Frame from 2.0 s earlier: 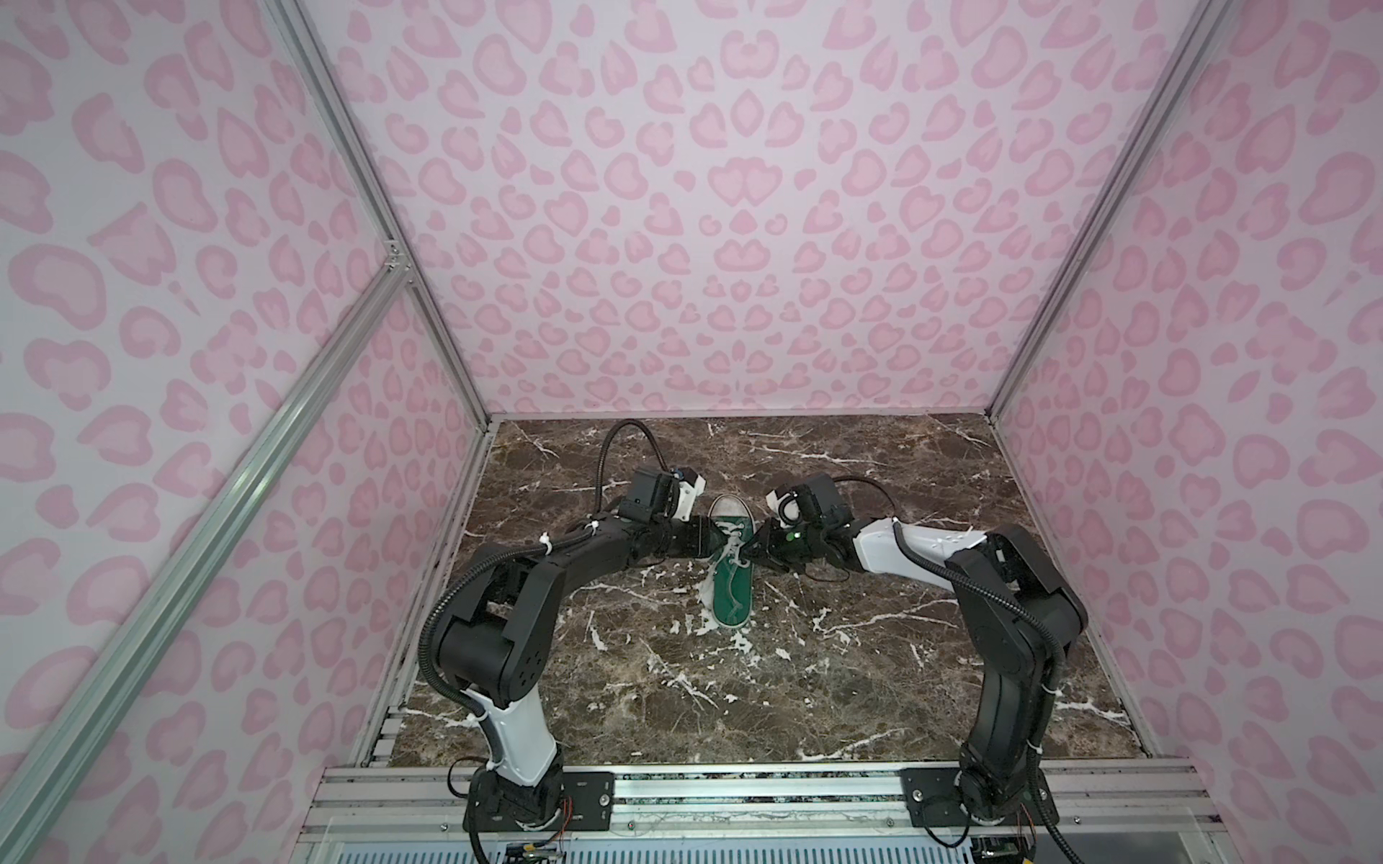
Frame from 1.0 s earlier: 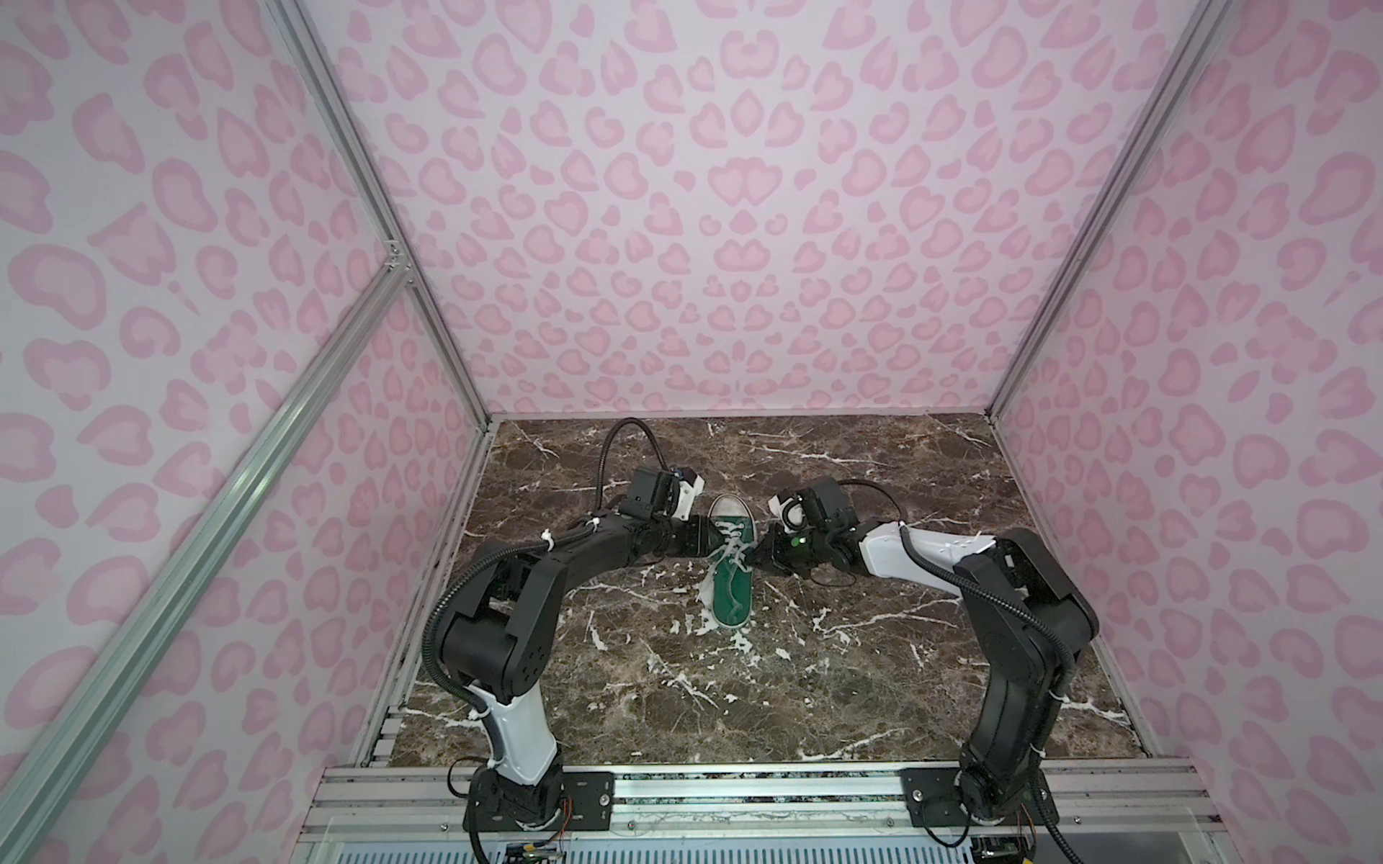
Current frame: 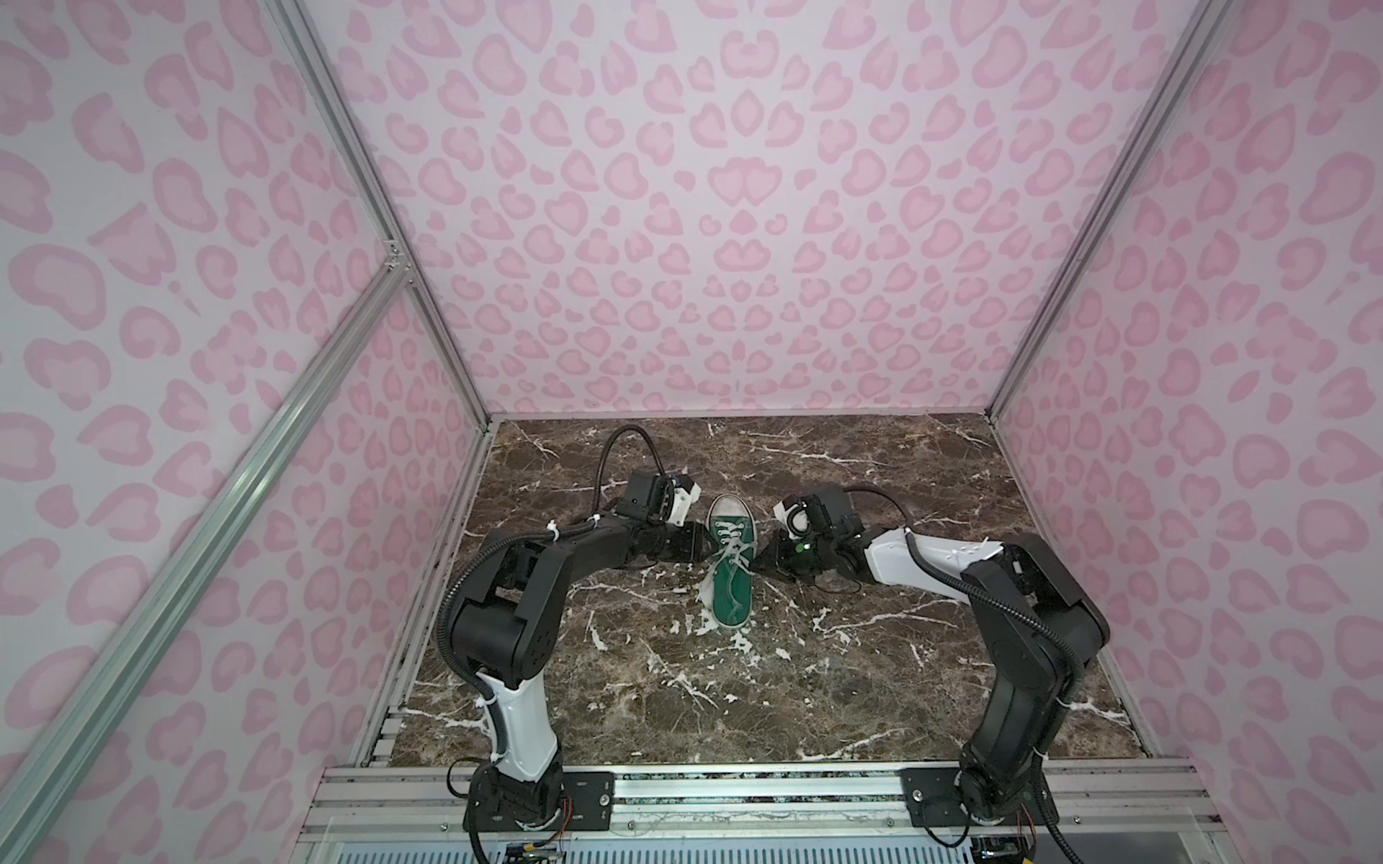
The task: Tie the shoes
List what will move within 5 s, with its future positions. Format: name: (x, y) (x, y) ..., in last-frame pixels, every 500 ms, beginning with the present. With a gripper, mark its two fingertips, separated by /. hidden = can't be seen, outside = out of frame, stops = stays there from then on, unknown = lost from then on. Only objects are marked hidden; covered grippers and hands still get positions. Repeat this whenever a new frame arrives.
robot's left gripper: (703, 546)/(718, 546) (709, 545)/(714, 545) (704, 545)/(719, 545) (703, 549)/(719, 549) (709, 543)/(717, 543) (706, 542)/(716, 542) (713, 547)/(719, 546) (713, 539)/(715, 539) (728, 547)/(729, 547) (741, 551)/(742, 551) (749, 554)/(749, 554)

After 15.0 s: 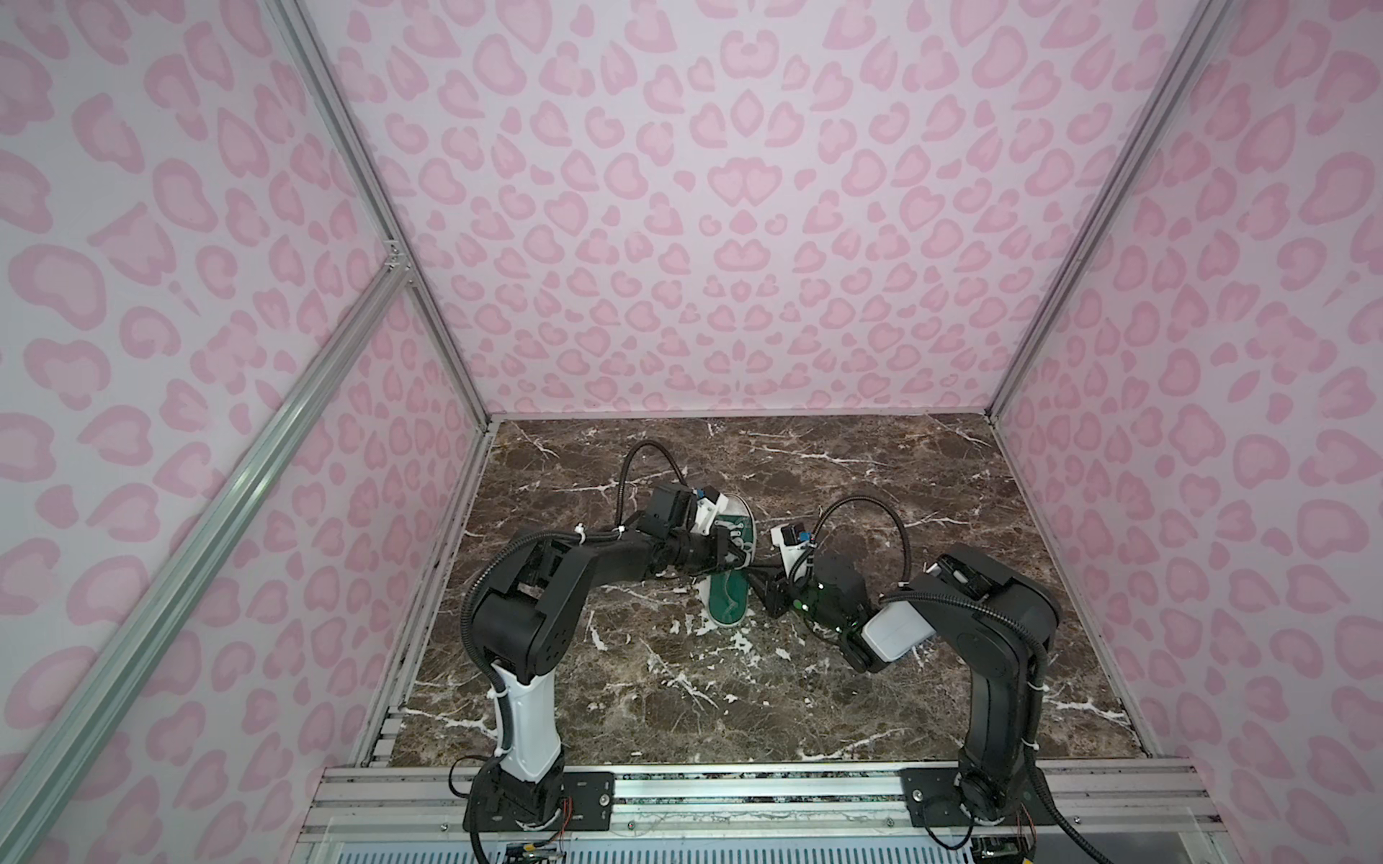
robot's left gripper: (749, 558)/(749, 558) (748, 559)/(748, 559) (746, 560)/(751, 559) (742, 557)/(748, 556) (742, 556)/(748, 555) (740, 556)/(747, 554) (726, 533)/(740, 532) (743, 523)/(759, 533) (747, 528)/(760, 543) (750, 534)/(762, 550) (748, 539)/(758, 554)

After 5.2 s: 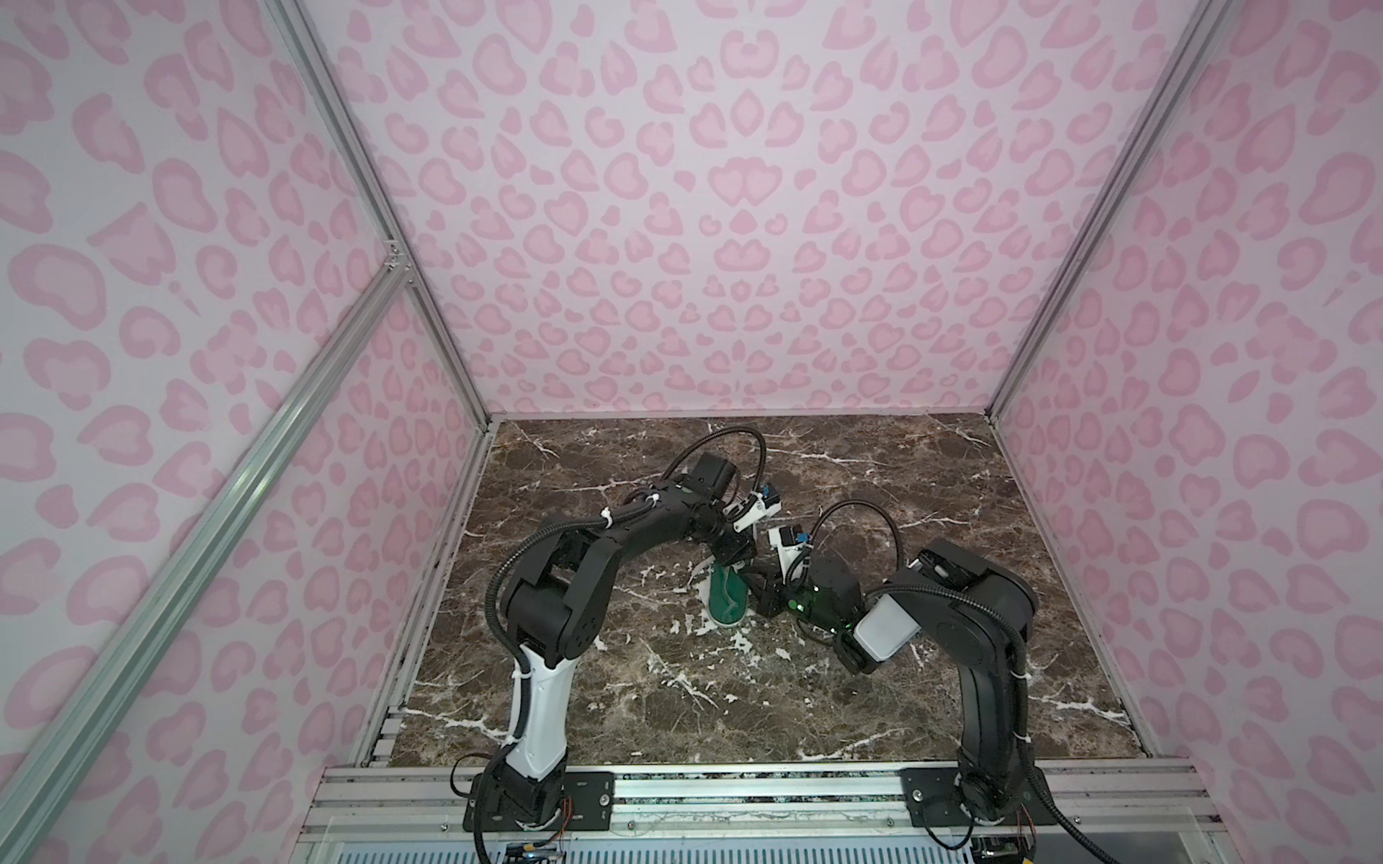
robot's left gripper: (748, 540)/(757, 553) (752, 541)/(753, 543) (737, 526)/(738, 527) (731, 524)/(732, 524) (728, 520)/(730, 520) (726, 517)/(726, 517) (721, 516)/(721, 516) (715, 517)/(715, 517) stops
robot's right gripper: (739, 572)/(739, 572) (739, 572)/(739, 572) (739, 571)/(739, 571) (741, 573)/(741, 573) (742, 574)/(742, 574) (744, 576)/(744, 576) (749, 582)/(749, 582) (760, 589)/(760, 589) (766, 594)/(766, 594) stops

